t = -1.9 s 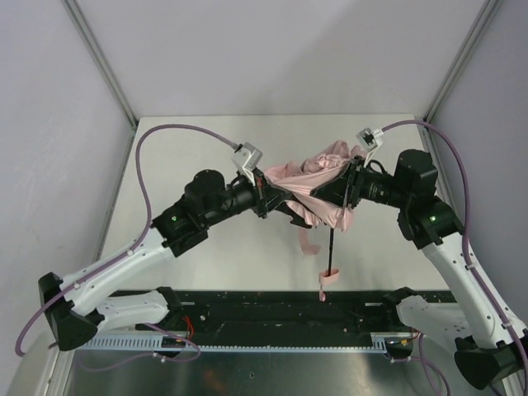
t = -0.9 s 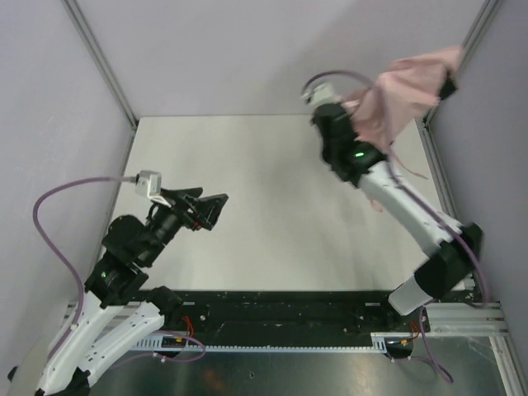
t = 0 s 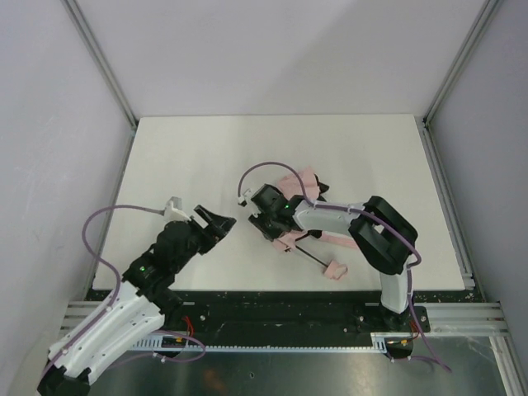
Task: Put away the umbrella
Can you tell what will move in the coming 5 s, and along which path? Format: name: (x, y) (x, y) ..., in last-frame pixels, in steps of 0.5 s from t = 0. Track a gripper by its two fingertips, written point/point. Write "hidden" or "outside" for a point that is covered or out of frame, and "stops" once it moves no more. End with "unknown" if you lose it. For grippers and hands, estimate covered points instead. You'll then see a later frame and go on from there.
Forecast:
pink folding umbrella: (297, 215) (286, 223) (283, 224) (284, 225) (283, 226) (285, 228) (283, 230) (277, 231) (275, 231) (274, 218) (277, 210)
robot's left gripper: (218, 233)/(233, 219) (232, 245)/(242, 226) (236, 248)/(244, 225) (242, 242)/(253, 222) (244, 243)/(255, 223) (251, 233)/(255, 226) (248, 235)/(253, 229) (239, 236)/(243, 230) (237, 238)/(241, 232) (233, 218)/(233, 214) (247, 222)/(247, 220)
robot's right gripper: (267, 238)/(270, 233) (255, 246)/(258, 241) (253, 250)/(256, 246) (254, 248)/(258, 244) (253, 252)/(256, 248) (255, 251)/(258, 247) (254, 263)/(269, 247) (315, 243)/(337, 257) (315, 250)/(324, 268) (309, 234)/(309, 234) (297, 196)/(297, 196)

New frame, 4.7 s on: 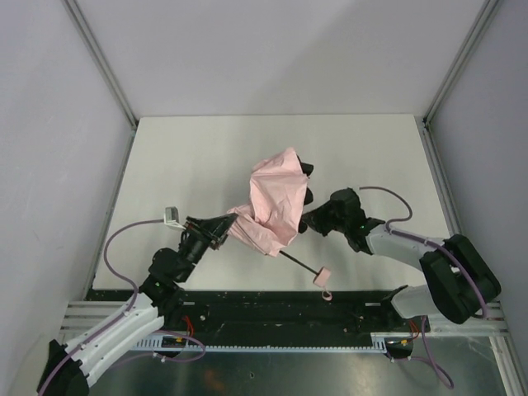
pink folding umbrella: (274, 206) (280, 214) (287, 223) (286, 225) (285, 228) (282, 231) (279, 231) (280, 231) (278, 228) (273, 221) (270, 217)
robot's left gripper: (236, 216)/(235, 213) (249, 225)/(251, 224) (250, 232)/(253, 230) (248, 233)/(251, 230) (248, 233)/(251, 230) (247, 231)/(250, 228) (245, 233)/(248, 229) (243, 243)/(246, 236) (239, 245)/(242, 238) (226, 245)/(233, 223) (225, 243)/(233, 221)
robot's right gripper: (301, 217)/(301, 217) (297, 184)/(297, 184) (299, 175)/(299, 175) (318, 184)/(334, 192) (331, 169)/(353, 172) (265, 230)/(280, 227) (274, 224)/(298, 214) (247, 260)/(263, 236) (254, 257)/(262, 243) (252, 241)/(255, 236) (250, 237)/(252, 236)

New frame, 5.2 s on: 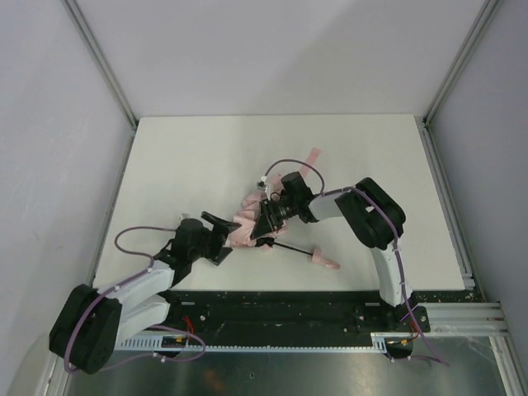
robot's left gripper: (231, 247)/(239, 225) (245, 236)/(250, 216) (243, 228)/(244, 226) (242, 234)/(243, 230) (241, 239)/(243, 236) (239, 241)/(240, 237) (220, 239)/(227, 216) (230, 243)/(238, 220) (233, 232)/(240, 213) (234, 228)/(236, 222) (237, 231)/(240, 224)
robot's right gripper: (252, 238)/(254, 237) (252, 238)/(253, 237) (250, 237)/(253, 236) (239, 239)/(254, 220) (245, 257)/(257, 236) (247, 245)/(250, 241) (245, 231)/(248, 228) (245, 233)/(247, 232) (244, 236)/(246, 235) (242, 235)/(245, 234) (247, 233)/(262, 219)

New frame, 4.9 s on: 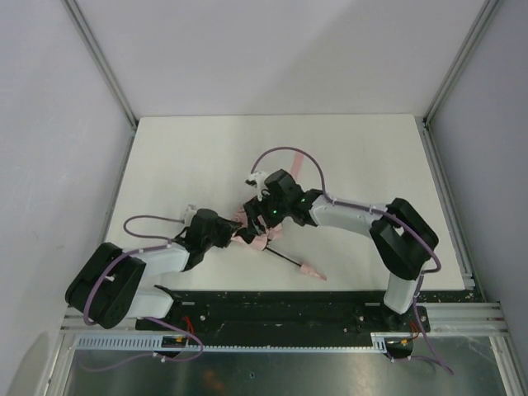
robot's left gripper: (237, 231)/(240, 224) (237, 235)/(240, 228) (236, 233)/(239, 227) (223, 235)/(236, 214) (222, 239)/(233, 218) (230, 233)/(241, 213) (235, 222)/(240, 213) (234, 226)/(239, 217) (235, 233)/(240, 224) (235, 234)/(239, 225) (228, 236)/(240, 215)
robot's right gripper: (248, 231)/(263, 219) (243, 252)/(253, 232) (247, 237)/(249, 234) (239, 237)/(242, 232) (240, 232)/(242, 230) (241, 229)/(243, 227) (241, 230)/(243, 228) (247, 231)/(259, 224) (242, 248)/(253, 226) (244, 238)/(247, 233) (238, 237)/(242, 233)

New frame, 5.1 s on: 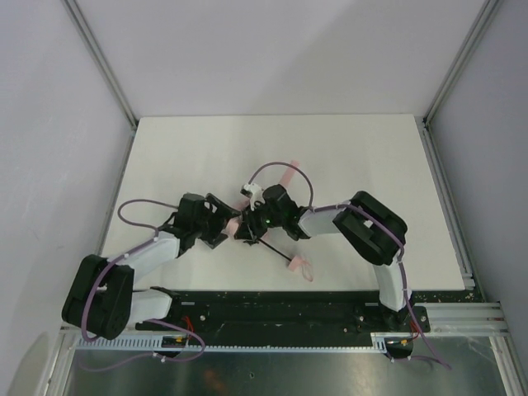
pink folding umbrella: (260, 219) (261, 220) (264, 223) (267, 220) (267, 220) (267, 221) (267, 222) (267, 223) (267, 226) stops
robot's left gripper: (227, 234)/(240, 213) (229, 238)/(239, 218) (236, 228)/(239, 223) (238, 223)/(239, 222) (239, 233)/(239, 233) (232, 237)/(242, 219) (236, 232)/(248, 211) (236, 231)/(246, 214) (237, 229)/(241, 221) (235, 233)/(240, 224) (234, 235)/(238, 226)
robot's right gripper: (236, 238)/(240, 235) (238, 240)/(240, 239) (243, 239)/(245, 239) (241, 232)/(253, 230) (242, 243)/(261, 225) (247, 229)/(250, 226) (242, 234)/(244, 232) (244, 238)/(246, 236) (242, 240)/(249, 236) (238, 248)/(256, 227) (242, 240)/(247, 234)

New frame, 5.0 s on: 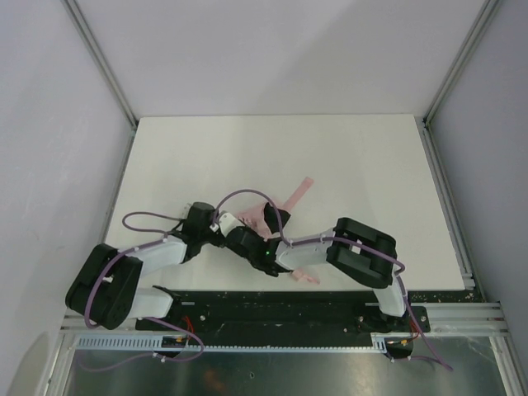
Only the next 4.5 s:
robot's left gripper: (234, 235)/(238, 226) (225, 245)/(235, 221) (227, 244)/(237, 221) (236, 234)/(238, 226) (236, 233)/(239, 223) (237, 234)/(240, 224) (237, 233)/(241, 223) (238, 235)/(242, 225) (227, 241)/(234, 219) (233, 237)/(241, 215)
robot's right gripper: (242, 240)/(247, 233) (234, 239)/(238, 233) (236, 244)/(238, 242) (238, 238)/(240, 239) (236, 239)/(248, 234) (241, 238)/(259, 218) (235, 240)/(251, 220) (242, 238)/(251, 228) stops

